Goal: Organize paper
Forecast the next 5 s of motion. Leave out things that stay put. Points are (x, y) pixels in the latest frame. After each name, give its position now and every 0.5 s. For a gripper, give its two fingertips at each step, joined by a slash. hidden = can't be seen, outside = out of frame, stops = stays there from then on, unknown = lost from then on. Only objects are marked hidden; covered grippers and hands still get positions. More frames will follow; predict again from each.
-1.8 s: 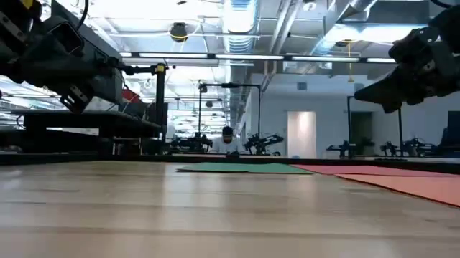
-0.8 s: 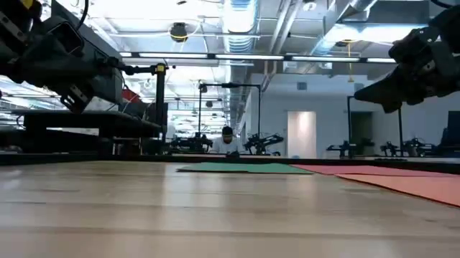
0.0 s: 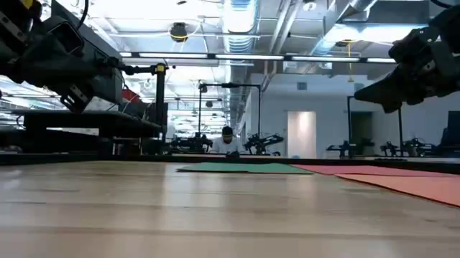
left gripper: (112, 72)/(108, 70) (112, 72)/(108, 70) (112, 72)/(108, 70) (112, 72)/(108, 70) (112, 72)/(108, 70) (112, 72)/(108, 70) (112, 73)/(108, 71) (112, 73)/(108, 71) (116, 73)/(113, 70) (126, 69)/(123, 67) (143, 64)/(141, 61)
right gripper: (355, 97)/(355, 94) (355, 97)/(355, 94) (355, 97)/(355, 94) (353, 83)/(353, 79) (350, 73)/(351, 70) (343, 77)/(343, 74) (325, 53)/(324, 49) (314, 46)/(312, 42) (305, 101)/(302, 97) (262, 135)/(259, 133) (252, 153)/(250, 151)

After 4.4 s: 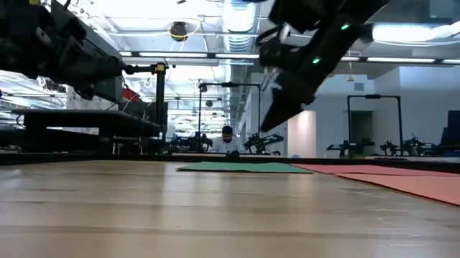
green paper sheet: (243, 167) (243, 167) (243, 167) (243, 167) (244, 166) (242, 163) (239, 158) (236, 157) (234, 158) (232, 159) (208, 146)
left gripper: (123, 70)/(120, 68) (140, 65)/(137, 62) (157, 59)/(155, 56) (167, 83)/(165, 81) (169, 104)/(167, 101) (171, 107)/(169, 104) (171, 118)/(172, 114) (175, 130)/(177, 125) (183, 145)/(184, 138) (190, 159)/(191, 150) (167, 135)/(167, 129)
right gripper: (264, 132)/(261, 129) (254, 150)/(251, 147) (245, 168)/(242, 165) (243, 172)/(239, 169) (244, 170)/(241, 167) (240, 163)/(237, 160) (232, 152)/(229, 149) (228, 146)/(225, 143) (227, 144)/(224, 142) (226, 143)/(223, 141) (232, 121)/(229, 118)

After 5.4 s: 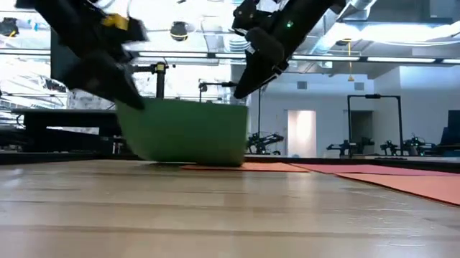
green paper sheet: (184, 133) (119, 138) (109, 150) (107, 150) (109, 147) (109, 142) (109, 138) (107, 135) (106, 132) (105, 144) (99, 159)
left gripper: (143, 109)/(141, 105) (85, 117)/(86, 113) (75, 140)/(77, 135) (71, 141)/(74, 137) (74, 134)/(77, 130) (80, 122)/(84, 118) (87, 103)/(90, 100) (93, 81)/(96, 77) (98, 59)/(101, 54) (89, 82)/(95, 78) (87, 100)/(93, 96)
right gripper: (238, 99)/(234, 96) (232, 92)/(228, 88) (223, 85)/(218, 80) (179, 112)/(176, 107) (164, 145)/(162, 139) (175, 152)/(172, 147) (172, 146)/(169, 142) (162, 139)/(159, 135) (152, 133)/(149, 128) (140, 132)/(137, 127) (129, 128)/(125, 120)

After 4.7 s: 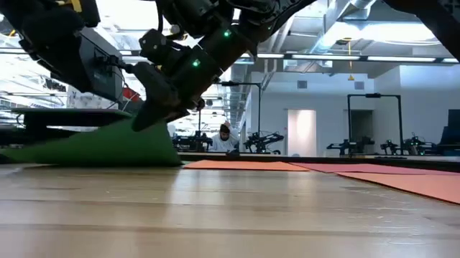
green paper sheet: (104, 149) (96, 166) (96, 166) (96, 166) (98, 166) (99, 166) (101, 166) (103, 166) stops
left gripper: (85, 92)/(92, 87) (89, 106)/(94, 102) (92, 113)/(97, 110) (103, 120)/(108, 118) (110, 136)/(114, 134) (117, 151)/(121, 150) (124, 166)/(127, 166) (124, 166)/(127, 165) (124, 165)/(127, 164) (124, 162)/(127, 161) (122, 154)/(125, 153)
right gripper: (135, 131)/(132, 127) (124, 126)/(120, 115) (146, 133)/(142, 125) (167, 90)/(162, 86) (191, 67)/(188, 62) (216, 44)/(213, 38) (241, 21)/(238, 14) (242, 19)/(239, 13) stops

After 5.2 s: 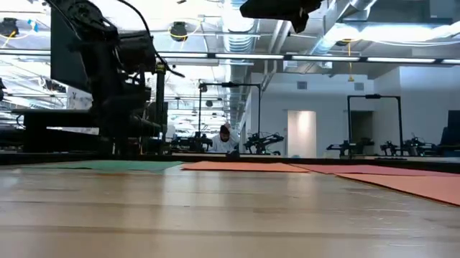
left gripper: (121, 150)/(124, 150) (119, 155)/(122, 155) (116, 160)/(120, 159) (114, 165)/(117, 164) (131, 153)/(134, 151) (180, 117)/(183, 113) (190, 129)/(193, 126) (199, 154)/(203, 150) (192, 160)/(200, 154) (195, 166)/(202, 158) (197, 169)/(203, 161)
right gripper: (243, 16)/(240, 11) (243, 17)/(240, 11) (243, 18)/(241, 12) (244, 19)/(241, 12) (247, 26)/(244, 19) (260, 92)/(258, 87) (272, 152)/(269, 149) (262, 148)/(260, 145) (260, 146)/(258, 143) stops

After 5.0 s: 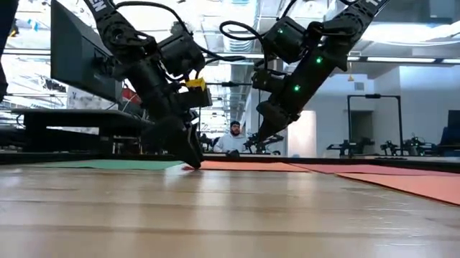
orange paper sheet: (244, 166) (242, 160) (244, 156) (246, 164) (247, 166) (247, 166) (247, 166) (247, 166) (247, 166) (246, 165) (244, 163)
left gripper: (197, 169)/(203, 161) (197, 168)/(203, 159) (202, 164)/(207, 154) (205, 161)/(210, 152) (206, 162)/(212, 155) (203, 163)/(212, 156) (203, 164)/(212, 157) (203, 164)/(212, 157) (202, 169)/(211, 161) (203, 170)/(210, 161) (203, 168)/(209, 158)
right gripper: (259, 143)/(257, 140) (259, 143)/(257, 140) (250, 147)/(247, 143) (257, 150)/(252, 144) (259, 152)/(254, 145) (258, 152)/(253, 145) (256, 151)/(251, 145) (255, 149)/(250, 145) stops

